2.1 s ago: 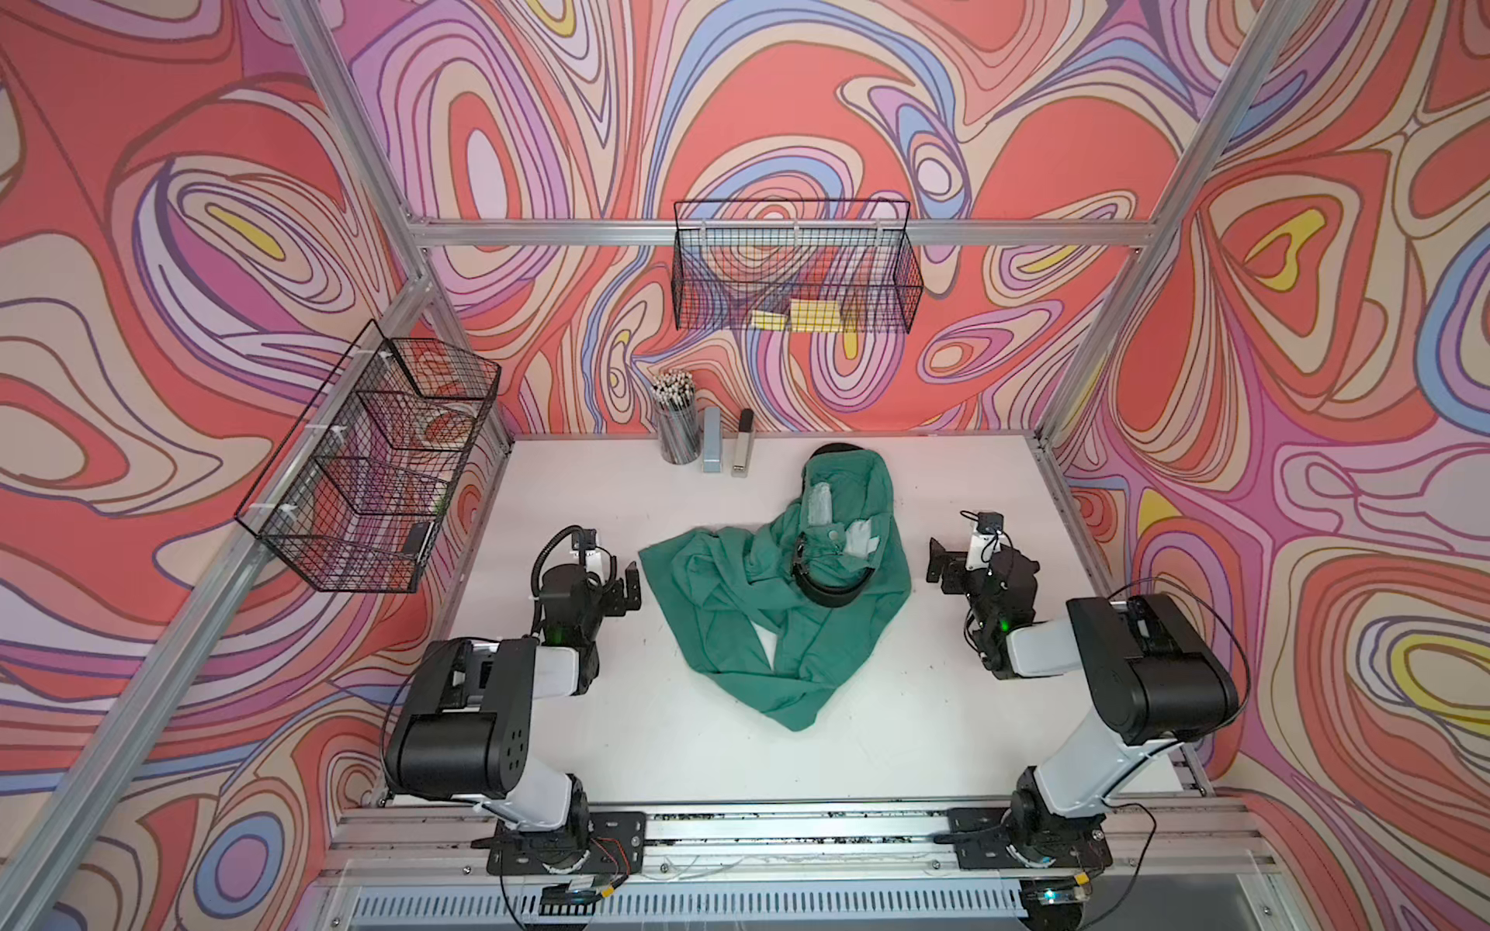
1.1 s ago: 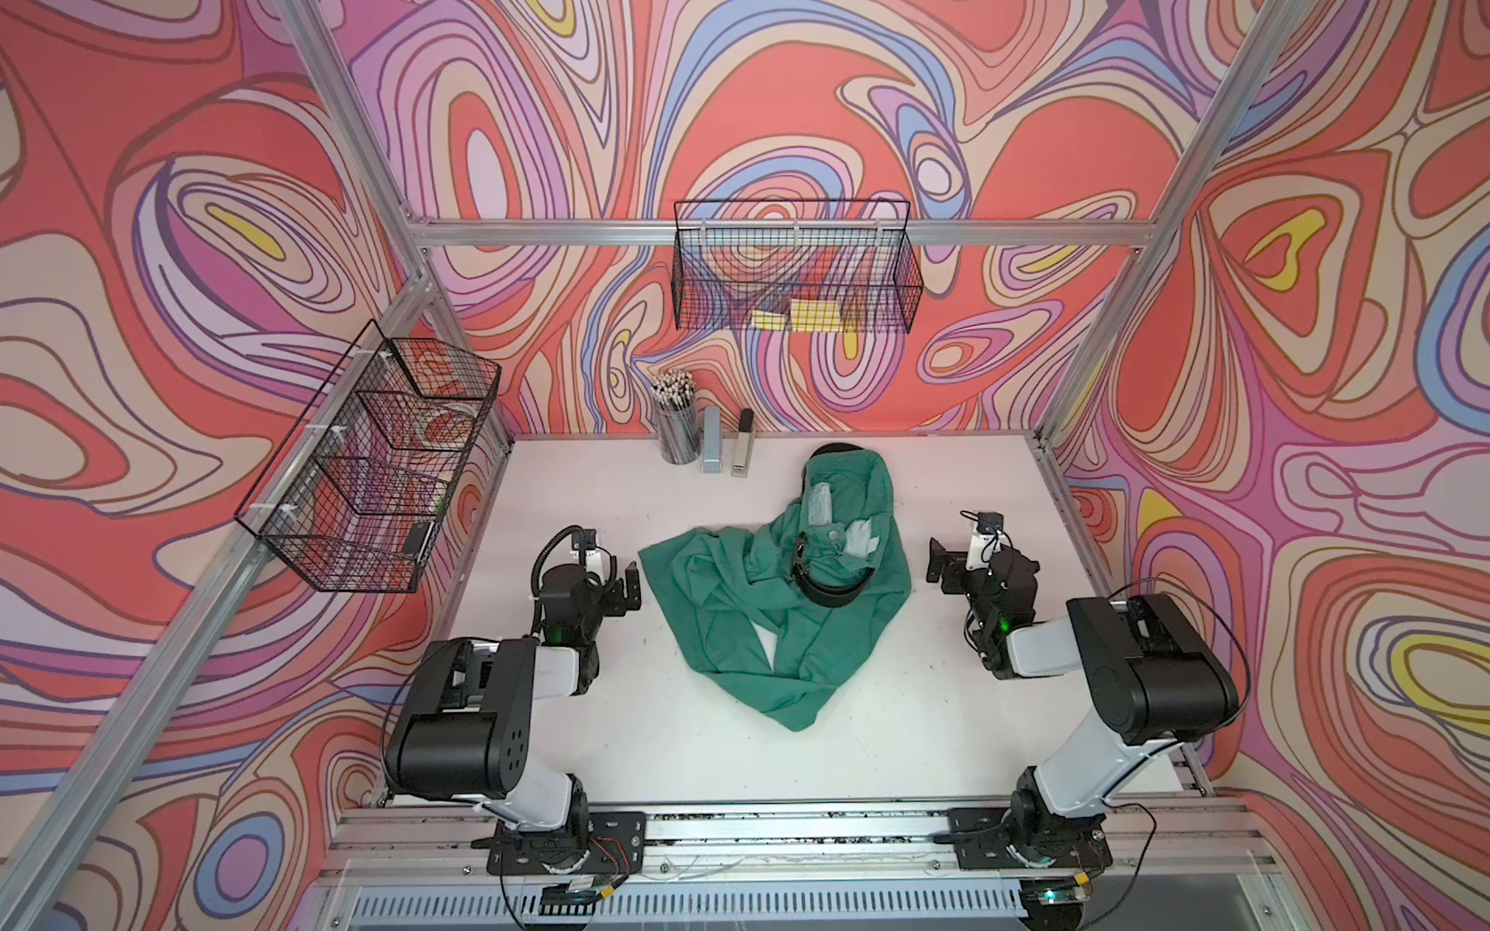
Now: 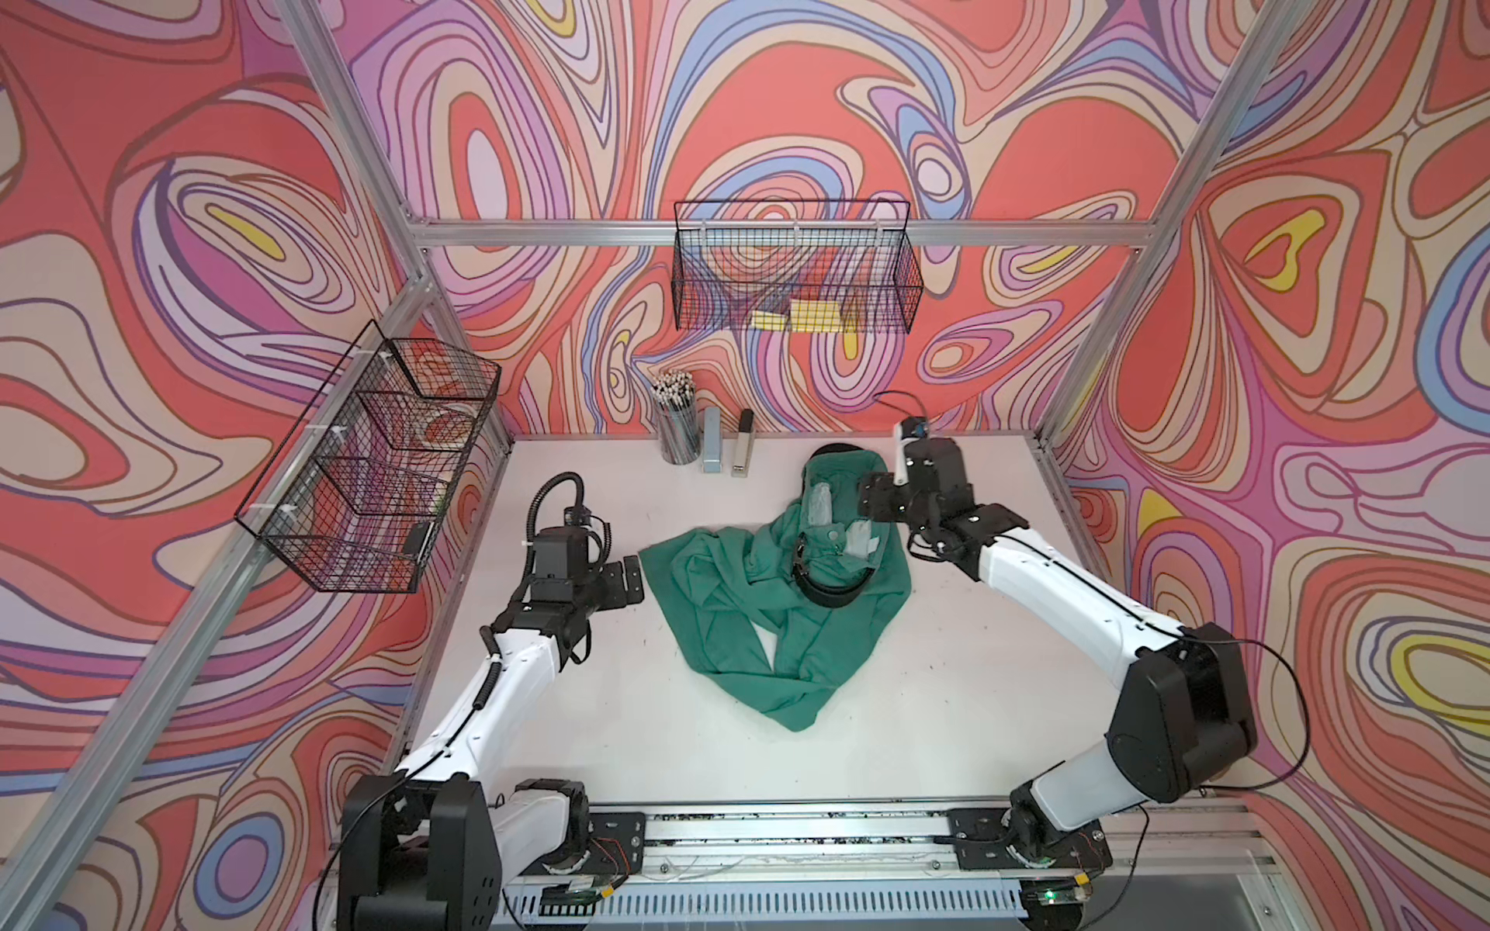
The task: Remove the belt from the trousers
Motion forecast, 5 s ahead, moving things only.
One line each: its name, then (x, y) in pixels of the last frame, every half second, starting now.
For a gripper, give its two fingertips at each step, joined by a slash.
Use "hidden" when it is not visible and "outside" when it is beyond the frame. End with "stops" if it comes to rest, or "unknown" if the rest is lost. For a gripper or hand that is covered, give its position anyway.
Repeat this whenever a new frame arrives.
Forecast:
green trousers: (782, 594) (782, 594) (782, 595) (775, 600) (762, 608) (759, 610) (755, 610) (746, 610) stops
dark leather belt: (831, 542) (831, 542) (824, 527) (809, 517) (792, 517) (788, 521) (782, 532) (768, 538) (760, 527) (750, 526) (742, 522)
robot's left gripper: (589, 567)/(641, 560) (666, 609)/(715, 608) (657, 622)/(712, 620) (659, 536)/(717, 566) (720, 491)/(771, 528) (738, 470)/(786, 508) (766, 512)/(767, 513) (749, 523)/(751, 524) stops
robot's right gripper: (860, 482)/(903, 483) (782, 546)/(808, 544) (790, 563)/(798, 561) (747, 500)/(752, 496) (758, 509)/(761, 507) (756, 513)/(759, 512) (762, 533)/(775, 527) (798, 481)/(825, 467) (782, 541)/(819, 516) (765, 558)/(803, 525) (765, 563)/(794, 536)

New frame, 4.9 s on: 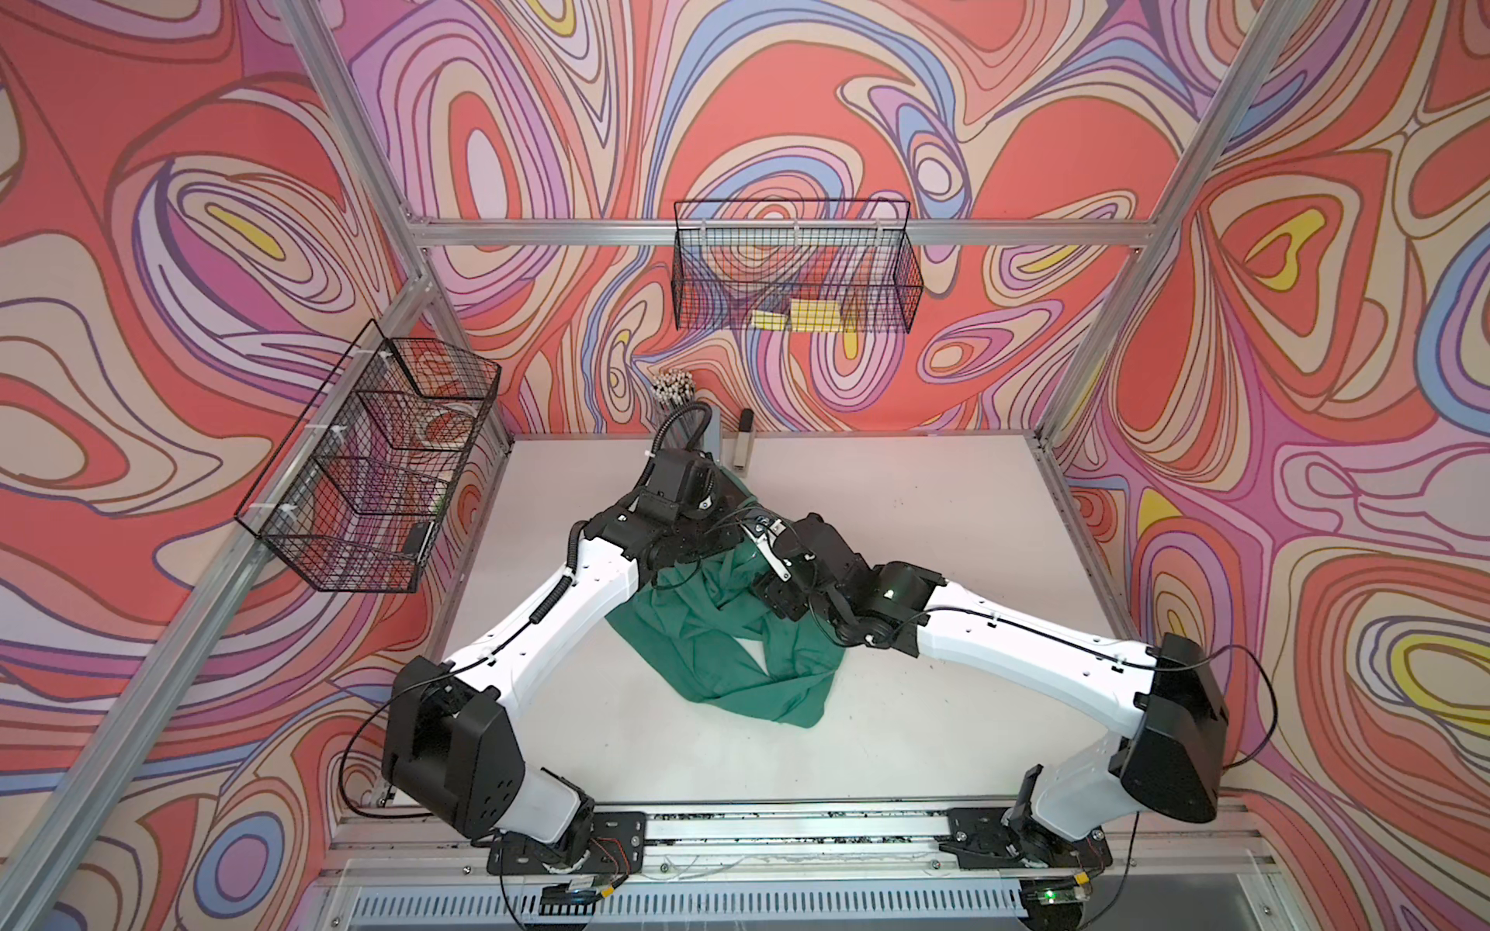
green trousers: (736, 607) (736, 605) (752, 598) (726, 631) (713, 635) (701, 605) (692, 642) stops
dark leather belt: (743, 526) (740, 505) (787, 461) (776, 465) (760, 455) (736, 403) (757, 489) (758, 489) (760, 481) (773, 454) (763, 473)
robot's left gripper: (743, 522)/(744, 521) (744, 507)/(746, 506) (690, 513)/(724, 509) (720, 440)/(764, 459) (723, 411)/(724, 412) (690, 366)/(692, 366) (719, 458)/(721, 459) (726, 458)/(728, 459) (705, 482)/(733, 485) (692, 514)/(720, 507) (710, 435)/(750, 457)
robot's right gripper: (759, 576)/(794, 541) (774, 507)/(784, 499) (806, 442)/(819, 437) (776, 444)/(787, 438) (772, 446)/(781, 440) (778, 435)/(806, 423) (805, 465)/(845, 447) (738, 460)/(774, 433) (767, 430)/(776, 426) (803, 393)/(811, 392) (774, 424)/(781, 421)

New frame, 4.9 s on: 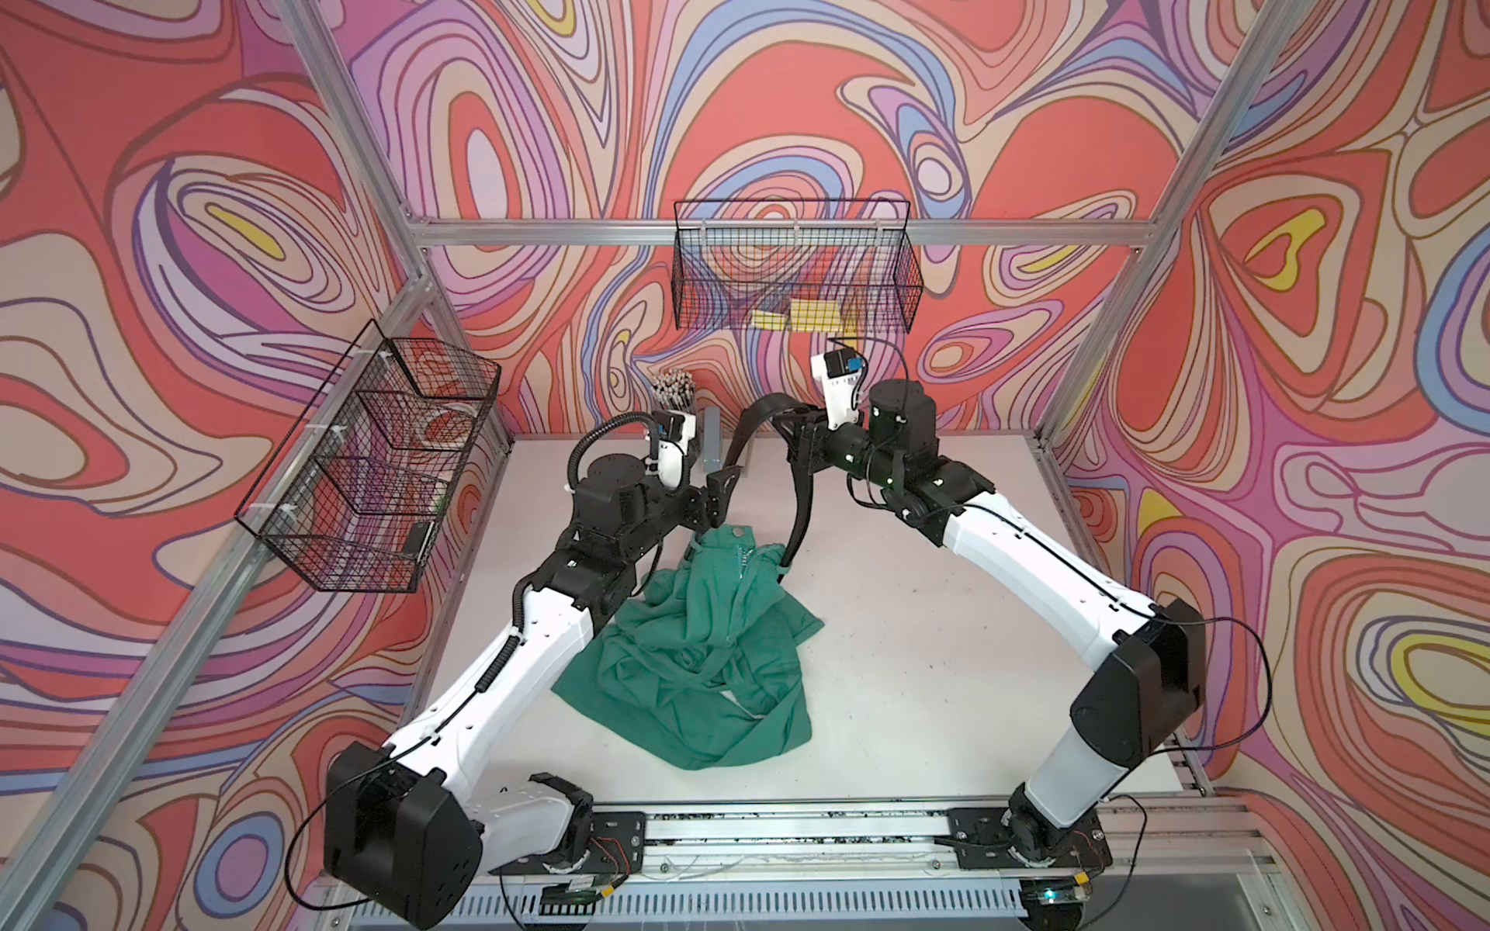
dark leather belt: (764, 472) (759, 475) (754, 480) (749, 487) (749, 491) (751, 493) (752, 496) (749, 498) (735, 495) (715, 482) (720, 471)
robot's left gripper: (702, 453)/(741, 470) (737, 426)/(770, 446) (733, 424)/(735, 424) (721, 436)/(723, 437) (723, 440)/(725, 440) (726, 440)/(728, 440) (726, 442)/(729, 442) (729, 443)/(731, 443) (732, 440)/(734, 440) (742, 420)/(744, 420) (749, 415)/(751, 415)
robot's right gripper: (775, 419)/(782, 417) (774, 437)/(781, 434) (771, 485)/(796, 474) (789, 448)/(814, 438) (772, 437)/(791, 429) (767, 445)/(782, 436) (773, 442)/(775, 442) (769, 455)/(771, 454) stops

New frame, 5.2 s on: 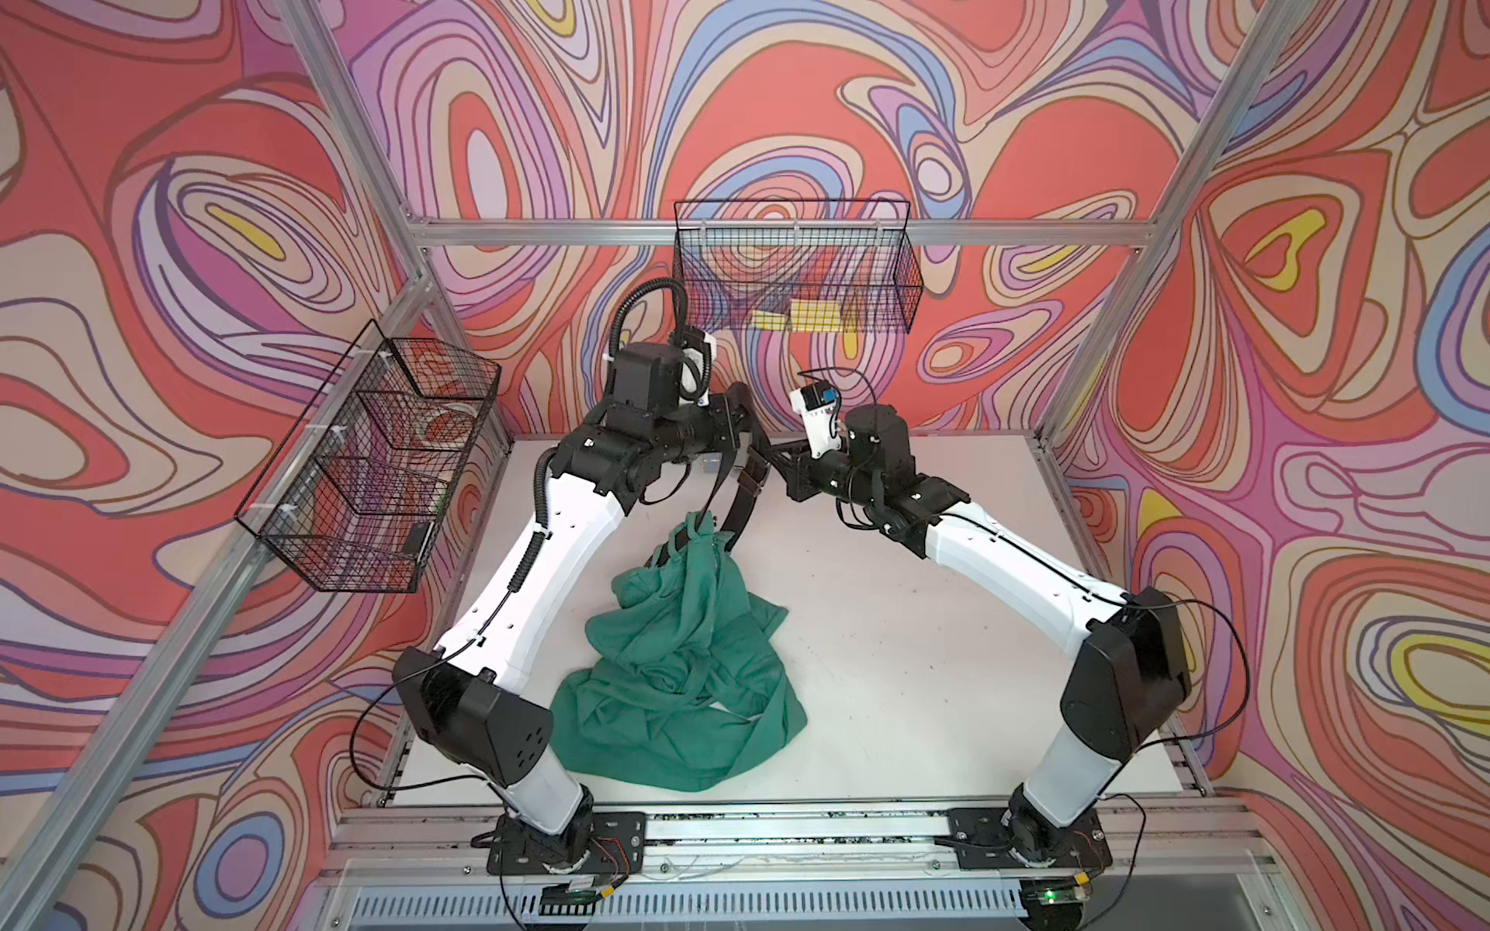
dark leather belt: (722, 468) (739, 427) (743, 433) (727, 451) (724, 449) (726, 451) (746, 456) (769, 461) stops
robot's left gripper: (748, 407)/(750, 407) (746, 338)/(748, 338) (727, 364)/(728, 364) (716, 380)/(717, 380) (711, 382)/(713, 382) (707, 388)/(709, 387) (696, 454)/(711, 452) (701, 446)/(735, 460) (692, 420)/(733, 442) (710, 409)/(748, 440) (720, 390)/(758, 422)
robot's right gripper: (769, 455)/(774, 454) (795, 521)/(800, 520) (827, 472)/(855, 465) (763, 486)/(795, 474) (756, 490)/(789, 476) (746, 497)/(773, 487) (792, 455)/(800, 452) (791, 455)/(799, 451) (788, 480)/(795, 475) (805, 479)/(812, 475) (809, 480)/(815, 476)

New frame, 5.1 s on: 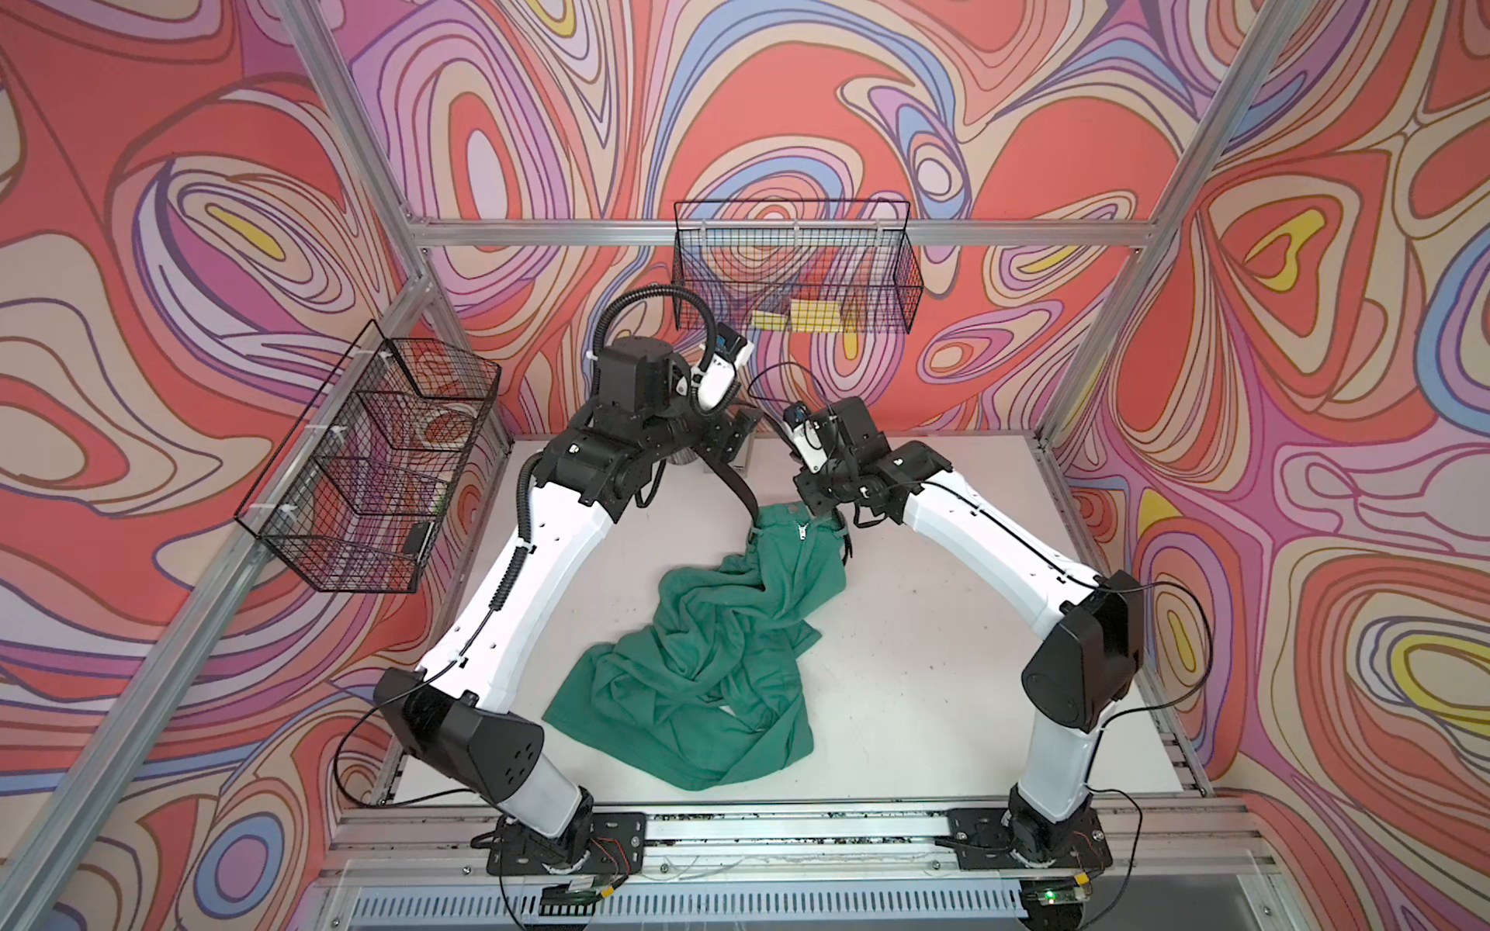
dark leather belt: (773, 470) (759, 484) (750, 495) stops
robot's left gripper: (726, 382)/(764, 413) (746, 421)/(771, 448) (741, 439)/(755, 453) (733, 434)/(735, 435) stops
robot's right gripper: (807, 480)/(814, 475) (804, 479)/(810, 474) (794, 480)/(800, 476) (791, 470)/(811, 458) (772, 436)/(797, 423) (757, 441)/(783, 427) (760, 433)/(767, 430) stops

